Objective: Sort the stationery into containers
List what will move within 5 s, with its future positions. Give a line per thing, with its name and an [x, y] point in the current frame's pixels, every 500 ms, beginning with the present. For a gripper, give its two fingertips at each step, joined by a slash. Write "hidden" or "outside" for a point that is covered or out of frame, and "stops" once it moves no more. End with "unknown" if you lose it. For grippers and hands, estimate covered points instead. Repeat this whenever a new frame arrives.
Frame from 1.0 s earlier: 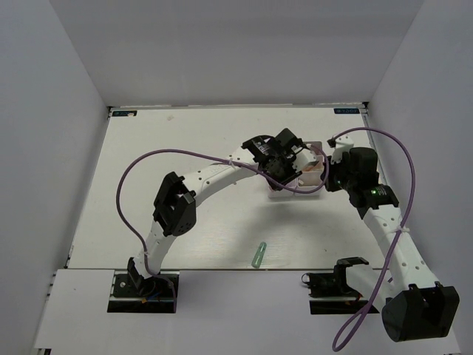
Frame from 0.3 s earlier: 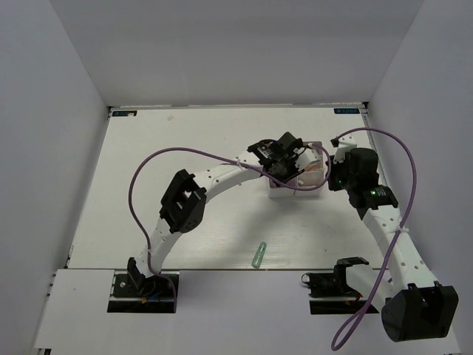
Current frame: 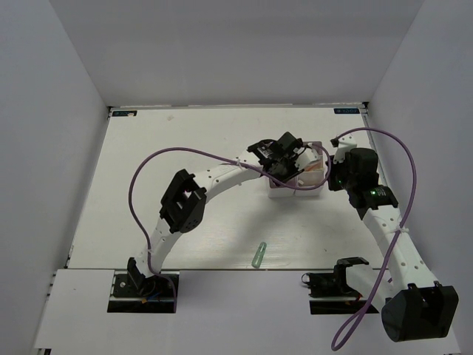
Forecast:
translucent green pen-shaped item: [259, 254] [259, 254] [259, 254] [259, 254] [259, 254] [259, 254] [259, 254] [259, 251] [269, 204] [274, 184] [281, 178]
robot's left gripper: [281, 177]/[284, 182] [280, 177]/[284, 184] [280, 180]/[281, 182] [242, 215]/[252, 222] [245, 230]/[259, 237] [257, 242]/[272, 247] [254, 249]/[268, 255] [257, 252]/[263, 254] [269, 198]/[274, 201] [274, 181]/[279, 185] [284, 177]/[288, 182]
robot's right gripper: [327, 175]/[328, 174] [326, 175]/[328, 174] [319, 176]/[331, 173] [318, 179]/[318, 179] [320, 179]/[324, 177] [321, 178]/[326, 177] stops

